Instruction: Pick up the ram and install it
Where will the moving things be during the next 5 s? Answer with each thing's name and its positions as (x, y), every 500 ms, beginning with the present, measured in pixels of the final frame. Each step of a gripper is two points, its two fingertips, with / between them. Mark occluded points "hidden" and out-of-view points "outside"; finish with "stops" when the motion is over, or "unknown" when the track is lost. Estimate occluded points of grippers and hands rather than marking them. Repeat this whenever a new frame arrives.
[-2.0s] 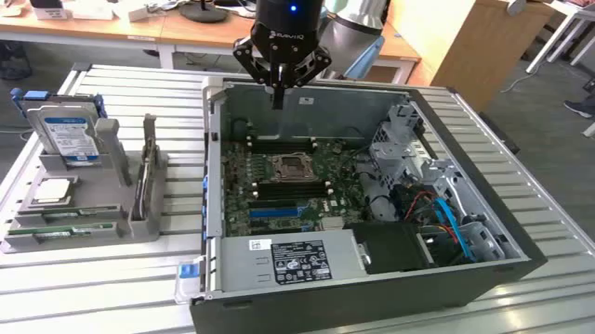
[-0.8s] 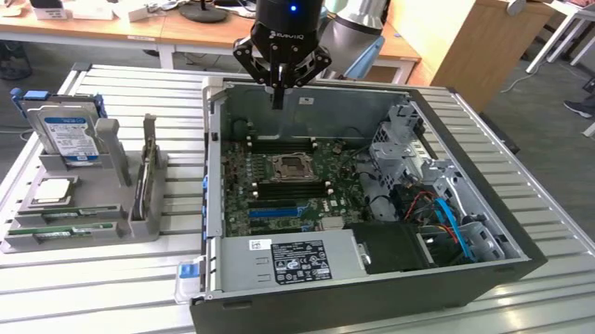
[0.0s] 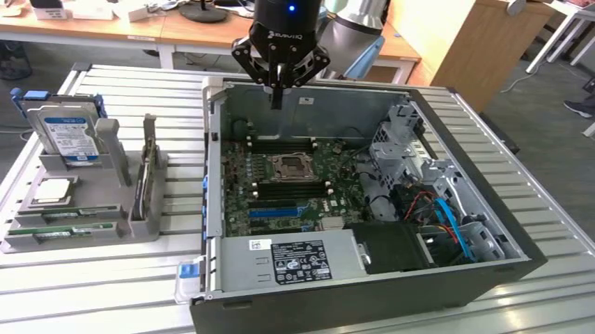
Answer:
black two-finger gripper: (274, 109)/(279, 109) (268, 109)/(273, 109) (262, 108)/(266, 108) (254, 108)/(258, 108) (245, 108)/(250, 108) (236, 108)/(241, 108) (228, 108)/(232, 108) (217, 108)/(222, 108) (207, 108)/(212, 108) (196, 108)/(202, 108) (186, 108)/(192, 108)

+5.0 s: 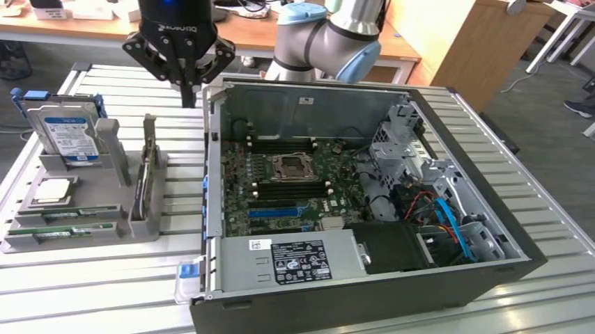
black two-finger gripper: (186, 108)/(192, 108) (175, 108)/(181, 108) (165, 108)/(171, 108) (154, 108)/(161, 108) (146, 108)/(152, 108) (137, 108)/(144, 108) (128, 108)/(135, 108) (119, 108)/(125, 108) (109, 108)/(116, 108) (99, 108)/(106, 108) (88, 108)/(96, 107)

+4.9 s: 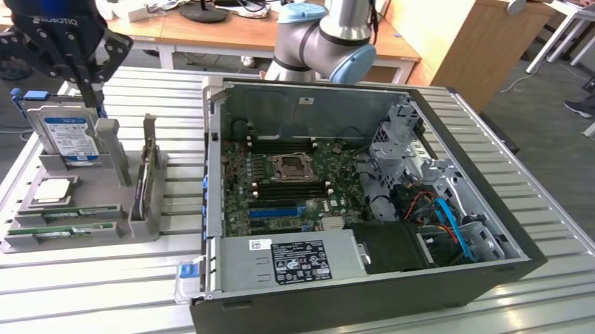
black two-finger gripper: (90, 108)/(98, 108) (80, 108)/(88, 107) (71, 107)/(78, 107) (61, 107)/(68, 107) (51, 107)/(58, 107) (45, 107)/(52, 107) (43, 107)/(50, 107) (42, 109)/(49, 108) (40, 112)/(47, 111) (38, 115)/(44, 114) (35, 119)/(42, 118)

